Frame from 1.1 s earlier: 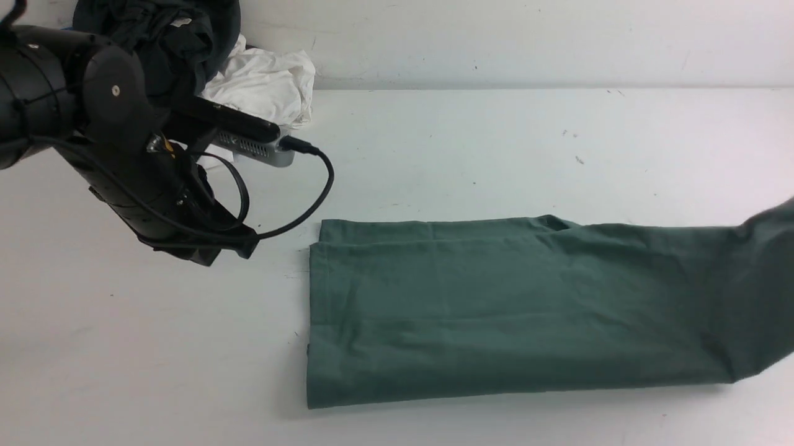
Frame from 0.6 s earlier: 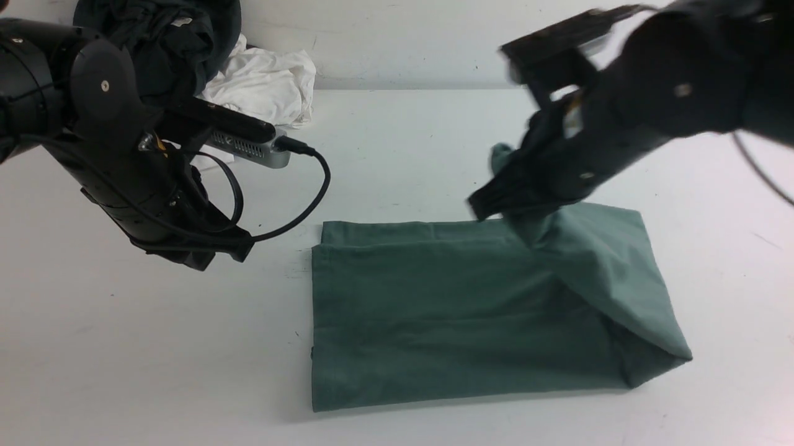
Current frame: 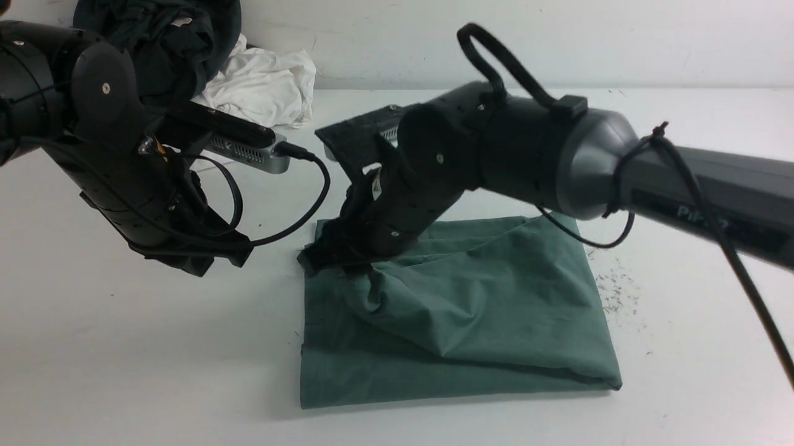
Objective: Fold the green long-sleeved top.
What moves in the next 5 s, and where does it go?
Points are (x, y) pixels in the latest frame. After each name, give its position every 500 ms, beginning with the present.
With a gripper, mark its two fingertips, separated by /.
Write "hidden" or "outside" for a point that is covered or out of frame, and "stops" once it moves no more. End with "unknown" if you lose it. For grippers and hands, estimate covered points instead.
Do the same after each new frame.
green long-sleeved top: (457, 312) (457, 312) (451, 308) (440, 299) stops
robot's left gripper: (201, 265)/(201, 265) (338, 275)/(338, 275) (332, 333)/(332, 333) (291, 238)/(291, 238) (99, 389)/(99, 389) outside stops
robot's right gripper: (335, 261)/(358, 250) (522, 196)/(552, 178) (538, 308)/(538, 307) (574, 159)/(574, 159) outside outside outside outside outside outside outside

